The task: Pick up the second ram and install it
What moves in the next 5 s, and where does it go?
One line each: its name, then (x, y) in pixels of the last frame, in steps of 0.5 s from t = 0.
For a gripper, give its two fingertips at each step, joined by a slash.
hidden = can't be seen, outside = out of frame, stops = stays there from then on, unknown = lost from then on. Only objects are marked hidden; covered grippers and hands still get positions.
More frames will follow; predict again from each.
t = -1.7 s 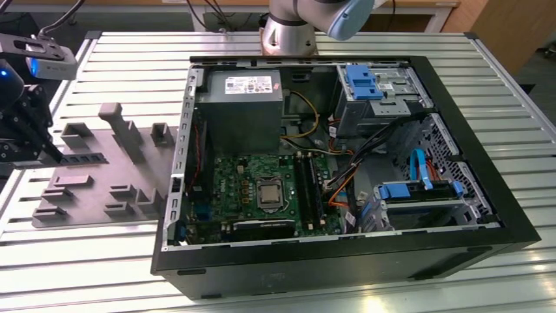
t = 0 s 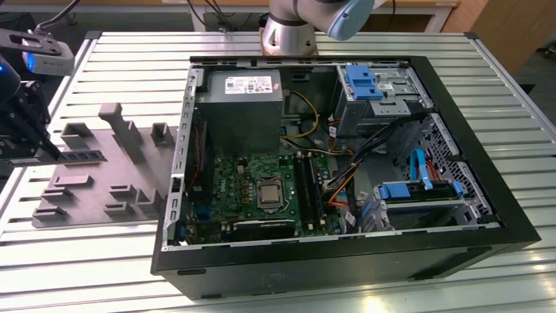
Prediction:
RAM stick: (56, 159) (56, 158) (55, 157) (54, 156) (53, 155) (52, 154) (51, 153) (51, 152) stops
gripper: (55, 158)/(54, 160) (54, 157)/(53, 159) (53, 156)/(52, 158) (52, 155)/(51, 157) (52, 154)/(51, 156) (51, 153)/(50, 155) (50, 152)/(49, 155) (49, 151)/(48, 154) stops

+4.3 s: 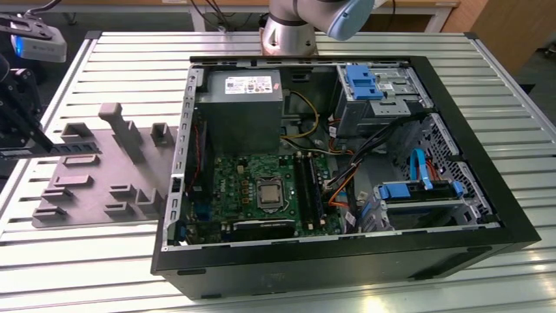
RAM stick: (49, 151) (48, 150) (47, 149) (47, 148) (46, 148) (45, 146) (45, 145) (43, 143) stops
gripper: (48, 150)/(47, 152) (47, 149)/(46, 151) (47, 148)/(45, 150) (46, 147)/(45, 150) (45, 146)/(44, 149) (44, 145)/(43, 147) (43, 144)/(42, 146) (42, 143)/(41, 146) stops

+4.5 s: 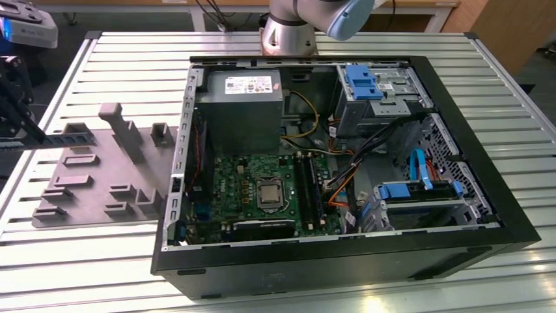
RAM stick: (42, 142) (41, 141) (40, 140) (39, 139) (38, 137) (36, 136) (34, 134) (32, 132) (28, 128) (25, 124) (22, 120)
gripper: (41, 141)/(40, 144) (40, 141)/(39, 143) (39, 140)/(38, 142) (38, 139)/(37, 141) (37, 138)/(36, 140) (36, 136)/(35, 139) (34, 134)/(33, 137) (31, 131)/(30, 134) (27, 127)/(26, 130) (24, 124)/(23, 126) (21, 120)/(19, 122)

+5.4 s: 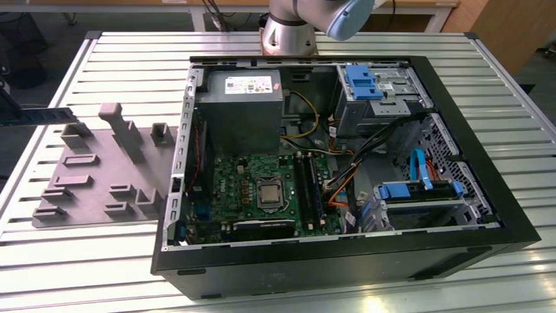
RAM stick: (19, 117) (15, 113) (12, 109) (8, 104) (5, 99) (3, 96) (1, 93) (3, 93) (5, 93) (8, 93) (10, 93)
gripper: (18, 117)/(16, 119) (14, 113)/(13, 115) (11, 109)/(9, 111) (7, 104)/(5, 107) (3, 100)/(1, 102) outside outside outside (1, 93)/outside (5, 93)/(3, 95) (8, 93)/(6, 95)

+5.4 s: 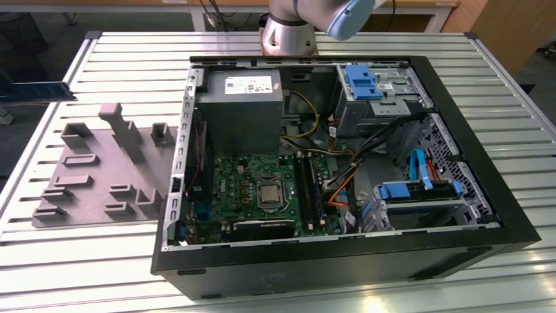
RAM stick: (14, 93) (17, 93) (20, 93) (23, 93) (26, 93) (29, 92) (32, 92) (34, 92) (36, 92) stops
gripper: (10, 93)/(9, 95) (13, 93)/(12, 95) (17, 93)/(15, 95) (20, 92)/(19, 95) (24, 92)/(22, 95) (27, 92)/(26, 95) (30, 92)/(29, 95) (33, 92)/(31, 95) (35, 92)/(34, 95) stops

